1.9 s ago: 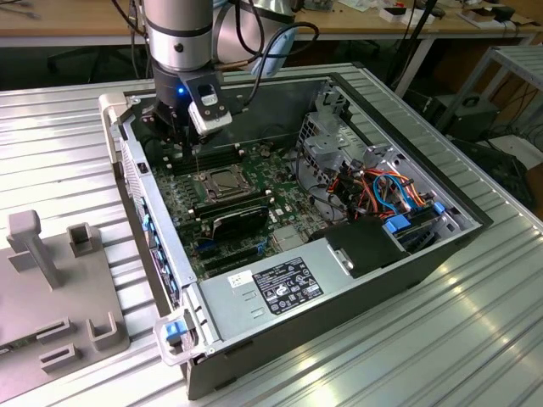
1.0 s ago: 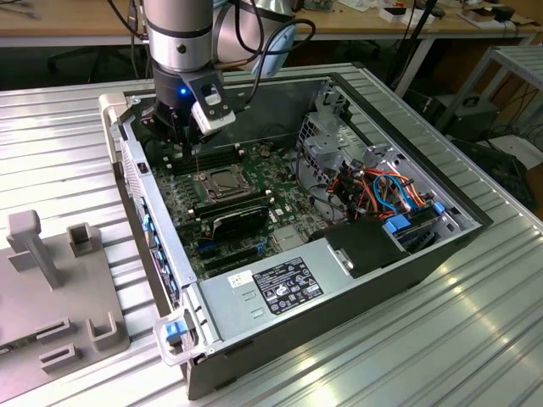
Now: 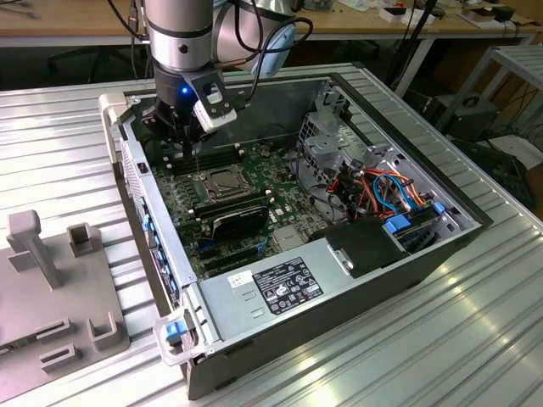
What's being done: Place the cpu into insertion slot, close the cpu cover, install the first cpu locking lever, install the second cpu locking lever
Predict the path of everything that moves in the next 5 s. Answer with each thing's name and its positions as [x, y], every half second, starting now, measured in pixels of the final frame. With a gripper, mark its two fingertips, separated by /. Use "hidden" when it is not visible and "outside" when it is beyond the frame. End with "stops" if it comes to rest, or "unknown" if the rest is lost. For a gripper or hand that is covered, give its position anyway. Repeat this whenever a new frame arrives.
metal cpu locking lever: [197, 161] [201, 161] [204, 162] [208, 162] stops
gripper: [189, 155]/[189, 155] [190, 154]/[189, 154] [196, 154]/[196, 154] [203, 153]/[203, 153] stops

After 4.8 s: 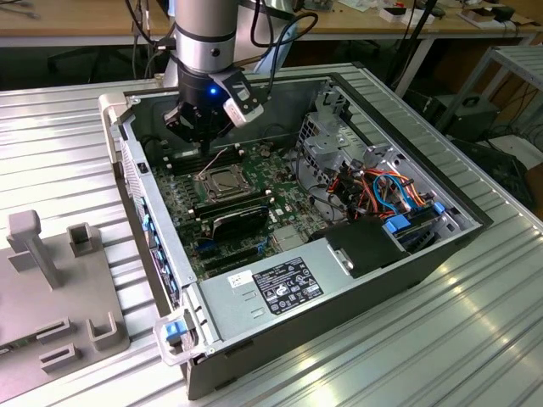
gripper: [205, 153]/[205, 153] [206, 153]/[206, 153] [208, 153]/[208, 153] [211, 153]/[211, 153] [213, 153]/[213, 153] [214, 152]/[214, 153] [215, 152]/[214, 152] [215, 152]/[214, 152] [215, 153]/[215, 153] [217, 153]/[217, 153] [221, 154]/[221, 154]

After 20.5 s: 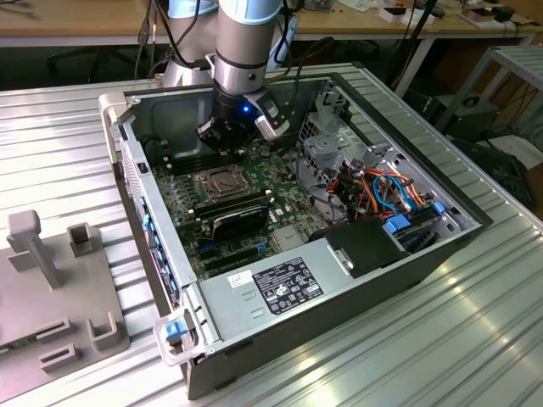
gripper: [229, 159]/[229, 159] [230, 160]/[230, 160] [233, 165]/[233, 165] [237, 165]/[237, 165] [240, 166]/[240, 166] [242, 171]/[242, 171] [245, 175]/[245, 175] [246, 177]/[246, 178] [248, 178]/[247, 178] [249, 181]/[248, 181] [246, 182]/[246, 183]

